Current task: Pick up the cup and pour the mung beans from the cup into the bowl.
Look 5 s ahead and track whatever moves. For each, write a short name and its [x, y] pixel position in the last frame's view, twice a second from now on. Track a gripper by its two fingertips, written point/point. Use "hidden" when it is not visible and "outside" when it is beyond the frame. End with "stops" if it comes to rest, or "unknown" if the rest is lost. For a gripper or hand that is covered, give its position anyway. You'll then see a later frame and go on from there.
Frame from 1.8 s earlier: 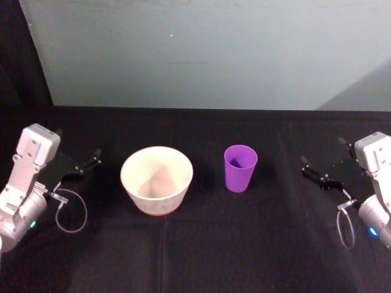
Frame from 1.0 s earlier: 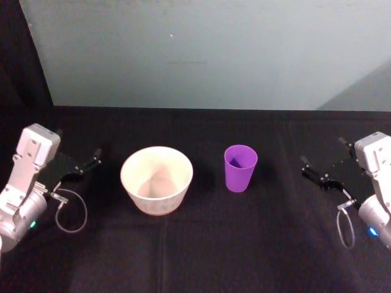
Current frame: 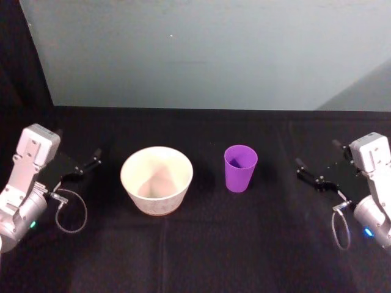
purple cup: [239, 168] [239, 168] [236, 167] [234, 166] [233, 166] [233, 166] [233, 166] [237, 164] [242, 160] [251, 150] [254, 145]
robot's right gripper: [297, 160]/[332, 141] [265, 174]/[296, 152] [243, 179]/[273, 155] [234, 176]/[263, 154] [224, 174]/[252, 152] [218, 174]/[246, 154] [215, 171]/[243, 151] [218, 169]/[239, 154] [227, 162]/[249, 149] [237, 151]/[259, 137] [238, 146]/[262, 132]

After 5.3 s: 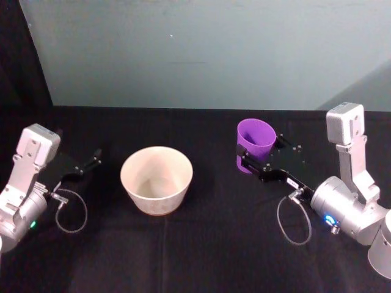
purple cup: [254, 145] [254, 146] [254, 146] [254, 146] [254, 146] [254, 146] [254, 146] [254, 146] [254, 146] [249, 144] [229, 138]
robot's right gripper: [238, 146]/[262, 132] [238, 146]/[262, 133] [238, 146]/[261, 133] [238, 146]/[261, 133] [238, 146]/[261, 133] [238, 146]/[261, 133] [238, 146]/[261, 133] [238, 146]/[261, 133] [238, 146]/[261, 133] [238, 146]/[261, 133] [214, 140]/[237, 124]

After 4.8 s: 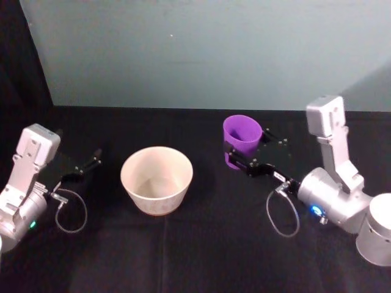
purple cup: [241, 142] [212, 134] [196, 131] [185, 132] [178, 136] [173, 141] [174, 137] [177, 139] [174, 143] stops
green mung beans: hidden [214, 140] [199, 136] [192, 136] hidden hidden hidden hidden [171, 153] stops
robot's right gripper: [225, 142]/[247, 127] [197, 138]/[219, 119] [183, 139]/[201, 115] [176, 148]/[188, 120] [171, 151]/[179, 123] [169, 155]/[172, 126] [171, 150]/[171, 122] [170, 153]/[167, 125] [168, 157]/[163, 130] [168, 159]/[161, 132] [168, 159]/[160, 133]

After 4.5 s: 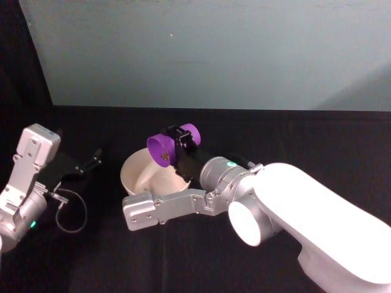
purple cup: [173, 145] [173, 145] [173, 146] [173, 146] [173, 145] [173, 144] [173, 144] [174, 142] [174, 139] [175, 134] [174, 130]
green mung beans: [169, 154] [169, 155] [168, 156] [167, 158] [164, 164] [161, 171] [159, 179] [158, 184] [157, 186] stops
robot's right gripper: [168, 159]/[161, 132] [168, 159]/[160, 133] [168, 160]/[161, 134] [169, 160]/[161, 134] [169, 160]/[159, 135] [169, 159]/[159, 135] [170, 158]/[159, 134] [172, 156]/[159, 133] [172, 153]/[158, 131] [177, 148]/[160, 128] [175, 144]/[155, 128]

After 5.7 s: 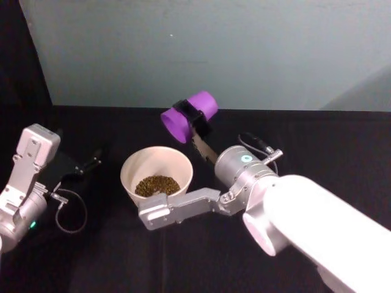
purple cup: [189, 116] [204, 109] [205, 114] [225, 125] [229, 137] [232, 147] [230, 157] [227, 164] [228, 166] stops
robot's right gripper: [186, 130]/[175, 106] [195, 122]/[196, 93] [196, 127]/[205, 97] [216, 135]/[235, 110] [218, 142]/[240, 123] [221, 147]/[243, 134] [216, 158]/[237, 145] [214, 165]/[234, 151] [212, 169]/[235, 153] [212, 163]/[241, 143] [226, 136]/[259, 118]

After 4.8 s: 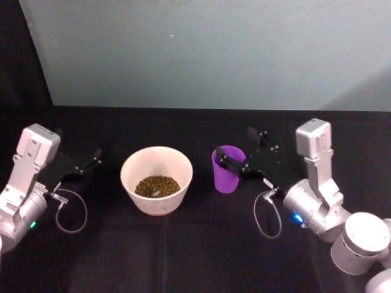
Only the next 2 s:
robot's right gripper: [217, 148]/[248, 129] [255, 120]/[293, 107] [266, 140]/[301, 129] stops

